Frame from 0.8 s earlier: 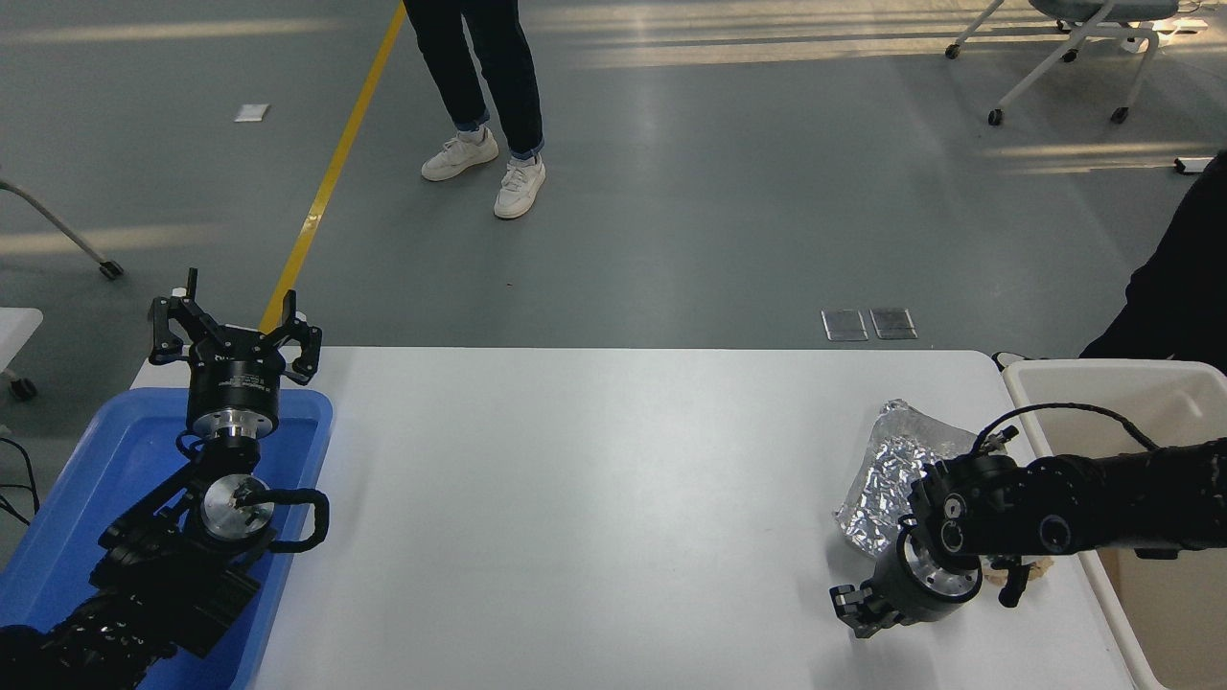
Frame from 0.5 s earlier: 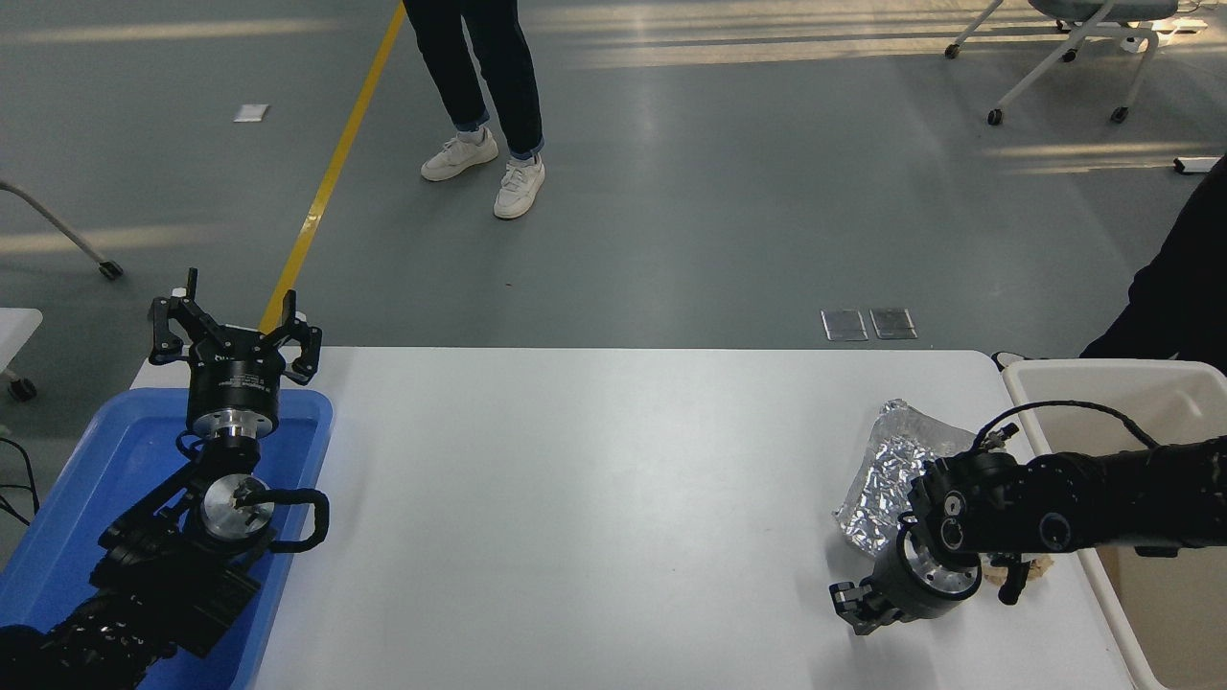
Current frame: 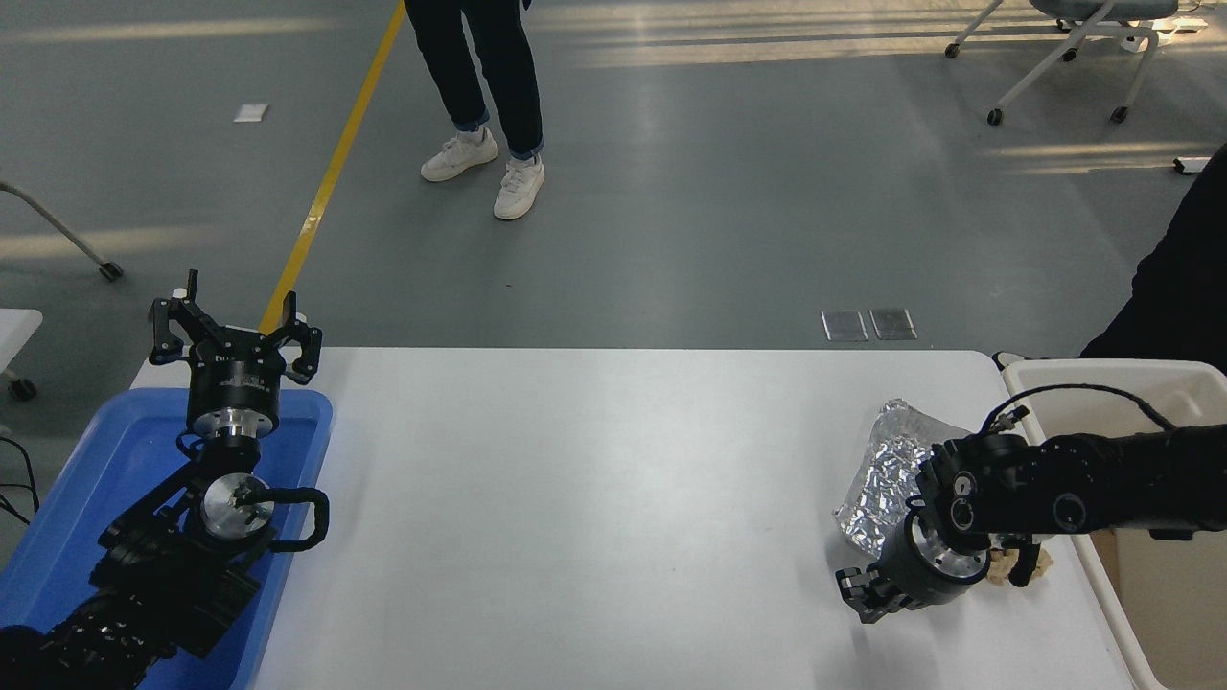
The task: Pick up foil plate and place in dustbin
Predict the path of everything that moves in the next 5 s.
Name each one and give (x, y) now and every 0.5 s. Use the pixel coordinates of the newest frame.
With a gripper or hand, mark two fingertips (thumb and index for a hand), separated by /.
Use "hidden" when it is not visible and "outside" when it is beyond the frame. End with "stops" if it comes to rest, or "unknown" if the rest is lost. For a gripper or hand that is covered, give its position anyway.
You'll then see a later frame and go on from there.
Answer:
silver foil plate: (920, 493) (920, 493) (920, 493) (920, 493) (920, 493) (920, 493) (920, 493) (918, 492) (907, 486) (911, 448) (942, 356)
human hand on the left: outside outside (1223, 38)/(1215, 52) (1199, 41)/(1185, 58) (1143, 54)/(1128, 76) (1082, 43)/(1068, 69) (1032, 39)/(1022, 63) (1007, 40)/(1000, 62) (1018, 38)/(1012, 63) stops
human hand on the right: outside outside outside outside outside (1135, 174)/(1131, 199) (1132, 152)/(1128, 177) (1129, 138)/(1125, 163) (1132, 147)/(1128, 172) stops
robot's right gripper: (873, 617)/(873, 617) (864, 563)/(949, 571) (904, 411)/(1000, 413) (985, 312)/(1100, 304) (1014, 326)/(1130, 321) (1071, 380)/(1175, 389) (994, 437)/(1079, 461) (957, 460)/(1019, 483) (956, 496)/(958, 497) (955, 472)/(955, 472) (1014, 352)/(1014, 352)

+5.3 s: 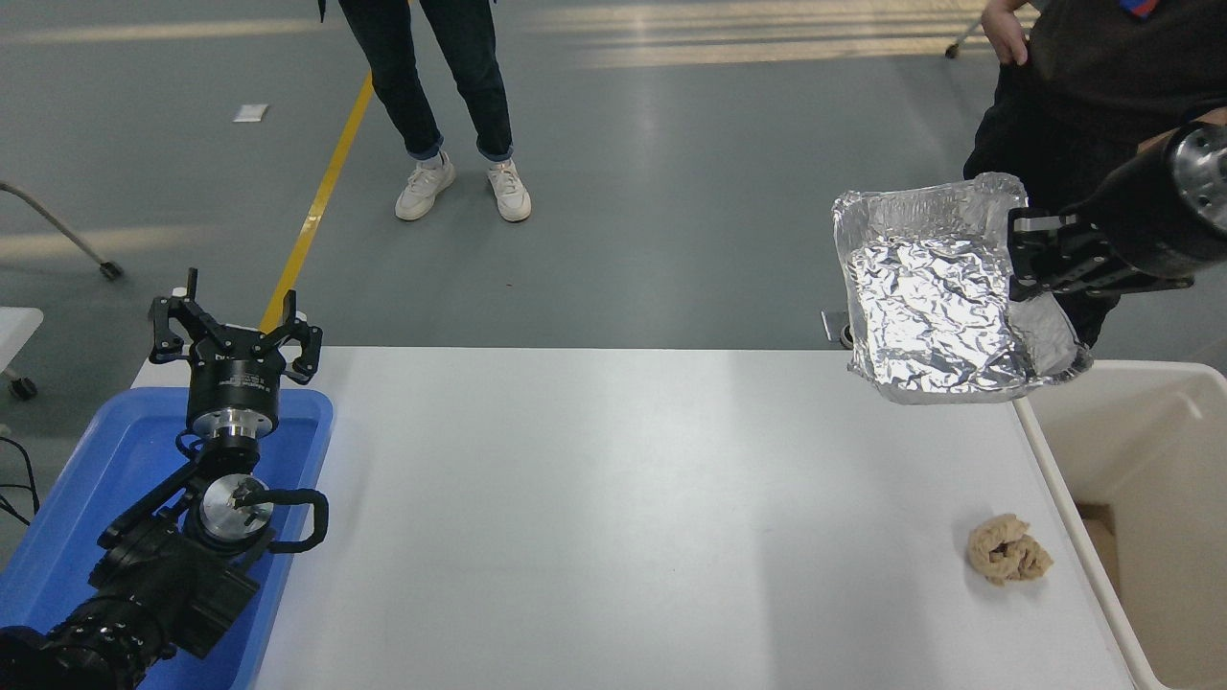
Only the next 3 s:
silver foil plate: (951, 289) (1135, 242) hidden hidden (1153, 516) (1093, 544) hidden
robot's right gripper: (1031, 289)/(1031, 289) outside outside outside (1225, 506)/outside (1177, 482)/outside (1004, 419)/(1097, 448)

